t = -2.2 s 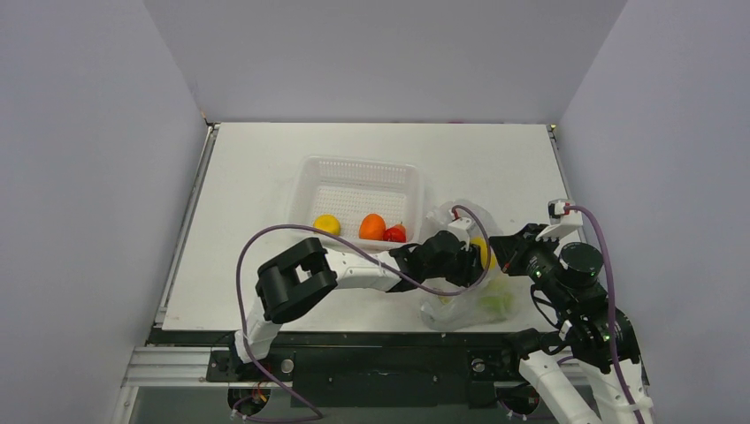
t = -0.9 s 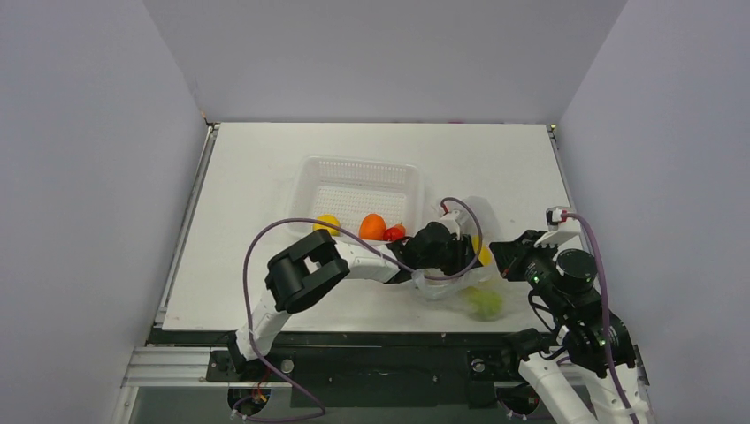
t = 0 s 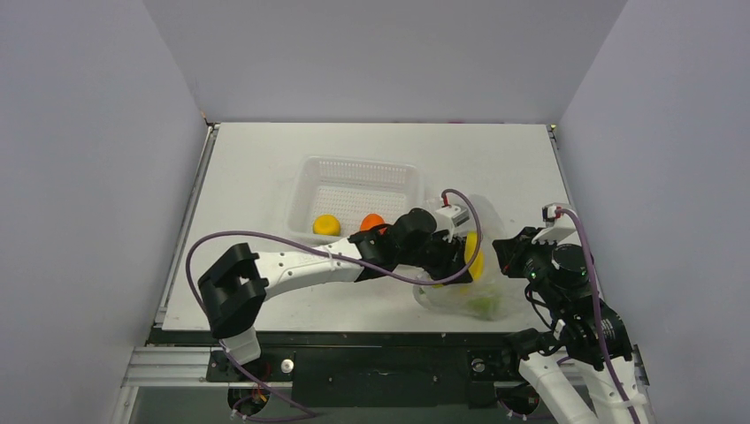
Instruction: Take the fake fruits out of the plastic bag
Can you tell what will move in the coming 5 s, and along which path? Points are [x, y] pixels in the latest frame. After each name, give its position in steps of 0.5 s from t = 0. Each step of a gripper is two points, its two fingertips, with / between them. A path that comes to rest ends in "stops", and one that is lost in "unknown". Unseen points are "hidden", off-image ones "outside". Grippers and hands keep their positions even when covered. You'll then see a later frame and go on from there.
yellow banana: [470, 257] [471, 241] [388, 195] hidden hidden [337, 191] stops
green pear: [483, 303] [483, 302] [483, 302] [483, 302] [483, 302] [483, 302] [483, 302] [483, 302] [482, 298] [481, 291] [481, 286]
robot's left gripper: [464, 275]/[471, 279] [464, 256]/[470, 262] [385, 212]/[394, 217] [349, 198]/[358, 195] [364, 191]/[369, 182] [344, 187]/[348, 178] [350, 189]/[353, 180] [346, 189]/[352, 177] [326, 188]/[346, 165] [369, 208]/[381, 202] [438, 234]/[445, 240]
robot's right gripper: [493, 241]/[493, 241] [490, 241]/[490, 241] [489, 242]/[489, 242] [489, 242]/[489, 242] [490, 242]/[490, 242] [490, 242]/[490, 242] [490, 242]/[490, 242] [490, 242]/[490, 242] [490, 242]/[490, 242] [487, 215]/[487, 215] [486, 206]/[486, 206]

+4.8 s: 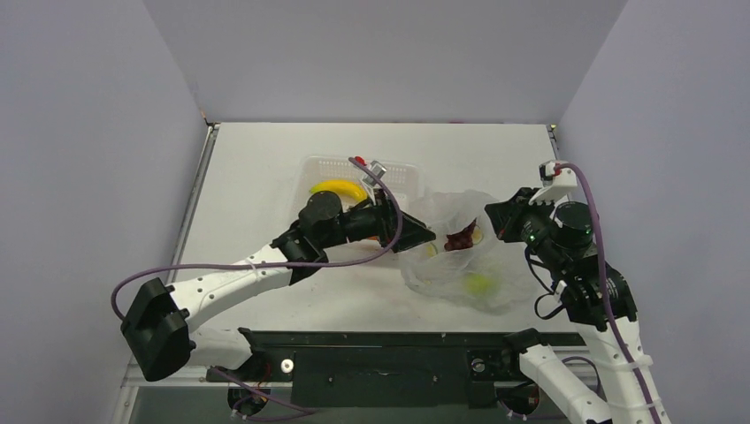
green pear: [479, 285] [484, 288] [488, 288] [474, 280] [469, 282] [479, 286] [487, 287] [485, 285] [479, 275] [473, 262] [447, 241]
dark red grapes: [462, 239] [465, 242] [464, 246] [458, 246] [457, 255] [459, 265] hidden hidden hidden hidden hidden
clear plastic bag: [461, 251] [463, 254] [467, 255] [461, 242] [462, 243] [469, 253] [473, 256] stops
robot's left gripper: [425, 226]/[433, 233] [456, 260]/[462, 263] [469, 280]/[475, 283] [458, 257]/[465, 259] [461, 249]/[471, 253] [459, 282]/[475, 293] [464, 274]/[485, 282] [470, 278]/[491, 286] [470, 282]/[482, 287] [461, 268]/[473, 274] [451, 265]/[458, 276]
robot's right gripper: [485, 206]/[485, 206] [487, 208]/[487, 208] [487, 212]/[487, 212] [473, 187]/[473, 187] [479, 193]/[479, 193] [481, 205]/[481, 205] [484, 213]/[484, 213] [483, 218]/[483, 218] [483, 222]/[483, 222] [494, 227]/[494, 227] [499, 230]/[499, 230]

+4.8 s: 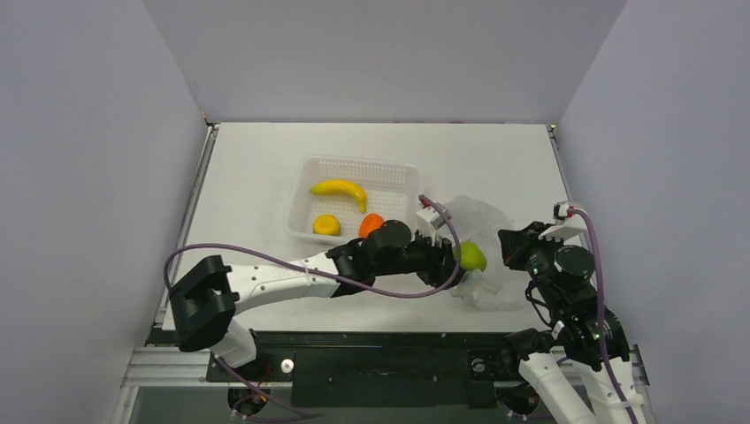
green pear: [470, 257] [398, 208] [356, 203] [347, 216] [346, 219] [346, 219] hidden hidden [346, 219] stops
dark red grapes: hidden [461, 258] [461, 258] [461, 257] [462, 252] [463, 246] [460, 247] [459, 260] [457, 274] [461, 271] [464, 265]
clear plastic bag: [478, 254] [473, 253] [472, 253] [472, 253] [470, 253] [468, 253] [467, 262] [467, 272] [466, 283] stops
robot's left gripper: [459, 267]/[468, 276] [408, 225]/[419, 232] [344, 216]/[357, 213] [344, 224]/[358, 222] [338, 220]/[364, 217] [362, 213]/[382, 213] [421, 244]/[436, 253] [468, 312]/[481, 326] [444, 288]/[462, 302] [435, 239]/[453, 252] [471, 265]/[481, 283]
robot's right gripper: [498, 230]/[498, 230] [500, 230]/[500, 230] [500, 229]/[500, 229] [498, 228]/[498, 228] [496, 228]/[496, 228] [489, 197]/[489, 197] [487, 213]/[487, 213] [498, 243]/[498, 243] [492, 267]/[492, 267] [486, 241]/[486, 241] [484, 242]/[484, 242]

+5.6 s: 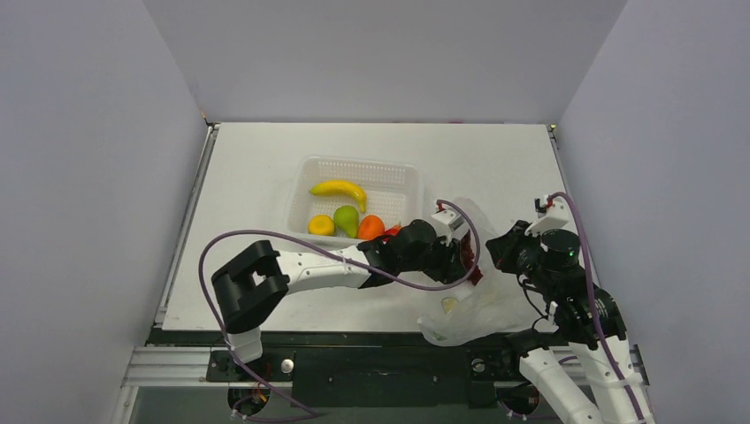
dark red grapes: [468, 259] [466, 261] [467, 261] [470, 256] [467, 253] [464, 250] [455, 243] [426, 223] [394, 205] [379, 207] [375, 212]
clear plastic bag: [475, 282] [473, 275] [471, 268] [471, 267] [469, 269] [468, 272] [471, 271] [492, 260] [502, 254] stops
robot's left gripper: [459, 268]/[465, 272] [448, 259]/[467, 267] [454, 251]/[474, 258] [467, 256]/[467, 256] [475, 258]/[475, 258] [472, 251]/[472, 251] [457, 221]/[457, 221] [444, 214]/[444, 214] [389, 183]/[389, 183] [382, 197]/[387, 196] [375, 188]/[395, 188]
robot's right gripper: [486, 242]/[486, 242] [486, 242]/[486, 242] [490, 242]/[490, 242] [490, 245]/[490, 245] [495, 245]/[495, 245] [496, 247]/[496, 247] [498, 248]/[498, 248] [542, 243]/[542, 243] [548, 239]/[548, 239] [543, 241]/[543, 241] [537, 240]/[537, 240]

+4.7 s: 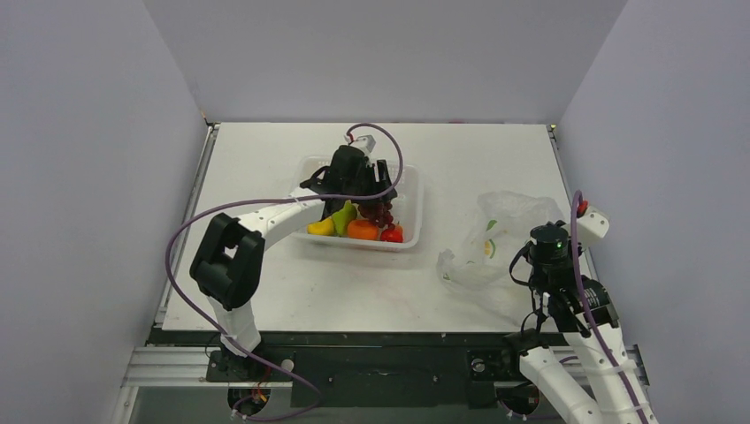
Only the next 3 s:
clear plastic bag: [499, 253] [497, 252] [500, 247] [504, 239] [512, 235] [520, 233] [526, 231]
robot's left gripper: [377, 194]/[394, 193] [364, 166]/[386, 167] [304, 191]/[331, 193] [230, 214]/[262, 217] [210, 235]/[244, 240] [196, 237]/[231, 244] [195, 233]/[230, 240]
robot's right gripper: [541, 240]/[541, 240] [533, 240]/[533, 240] [526, 239]/[526, 239] [546, 199]/[546, 199] [530, 180]/[561, 196] [575, 192]/[611, 210] [620, 216]/[657, 236]

